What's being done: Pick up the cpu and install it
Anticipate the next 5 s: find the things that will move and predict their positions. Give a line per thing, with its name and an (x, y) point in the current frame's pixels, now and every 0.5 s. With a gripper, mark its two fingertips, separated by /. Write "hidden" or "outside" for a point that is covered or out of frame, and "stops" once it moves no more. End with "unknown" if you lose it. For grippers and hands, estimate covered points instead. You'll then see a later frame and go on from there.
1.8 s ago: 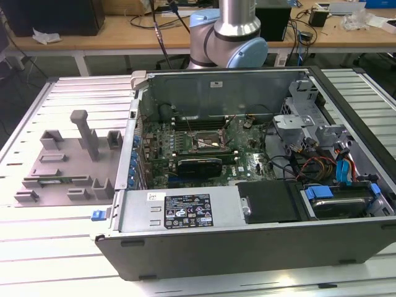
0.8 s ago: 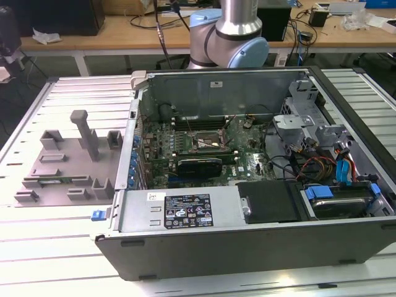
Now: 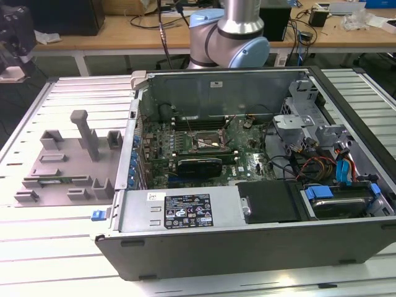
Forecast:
square silver CPU: (12, 75) (22, 75) (33, 74) (43, 74) (54, 73) (67, 73) (81, 72) (94, 71) (104, 71) (113, 71) (123, 71)
gripper: (31, 81)/(5, 81) (41, 80)/(14, 81) (49, 80)/(23, 81) (60, 80)/(34, 80) (73, 79)/(46, 80) (86, 79)/(60, 79) (99, 78)/(73, 79) (112, 78)/(86, 78) (121, 77)/(95, 78) (129, 77)/(103, 78) (138, 77)/(112, 77)

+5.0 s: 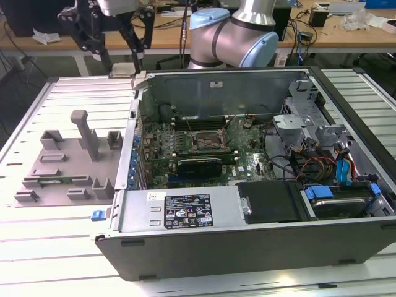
square silver CPU: (123, 71) (132, 70) (141, 70) (146, 70) (149, 72) (153, 75) (160, 78) (166, 80) (172, 83) (178, 87) (184, 91)
gripper: (138, 77)/(112, 77) (148, 76)/(122, 77) (158, 76)/(132, 77) (161, 76)/(135, 77) (164, 78)/(139, 79) (167, 80)/(142, 81) (174, 83)/(149, 84) (179, 86)/(155, 87) (185, 89)/(161, 89) (191, 92)/(168, 92) (197, 96)/(173, 97)

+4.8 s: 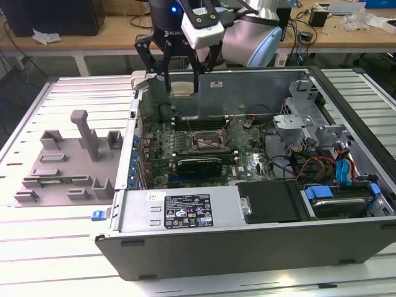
square silver CPU: (182, 89) (187, 94) (192, 98) (198, 102) (202, 107) (204, 112) (205, 116) (206, 118) (206, 121) (207, 123) (208, 125)
gripper: (195, 95)/(171, 95) (200, 99)/(177, 99) (205, 103)/(182, 103) (209, 107)/(186, 107) (213, 112)/(191, 112) (215, 116)/(194, 116) (216, 120)/(195, 120) (216, 122)/(196, 122) (216, 124)/(196, 125) (216, 125)/(197, 126) (218, 128)/(199, 129)

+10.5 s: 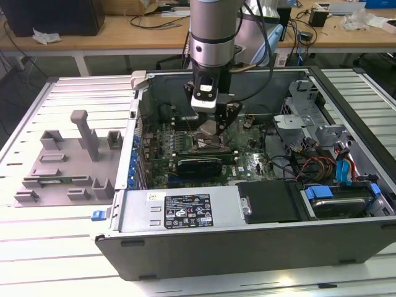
gripper: (218, 135)/(204, 126) (218, 136)/(205, 126) (217, 137)/(206, 126) (217, 138)/(207, 126) (216, 138)/(208, 126) (215, 139)/(209, 127) (213, 140)/(210, 127) stops

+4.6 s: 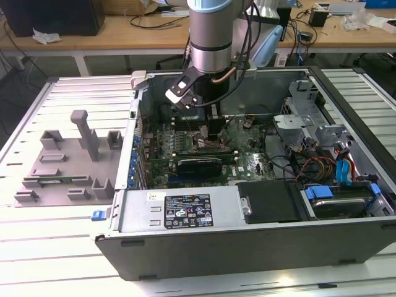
gripper: (212, 141)/(210, 128) (212, 141)/(210, 129) (212, 143)/(209, 131) (212, 145)/(209, 133) (212, 146)/(209, 134) (212, 147)/(209, 135) (211, 145)/(209, 133) (211, 146)/(208, 134) stops

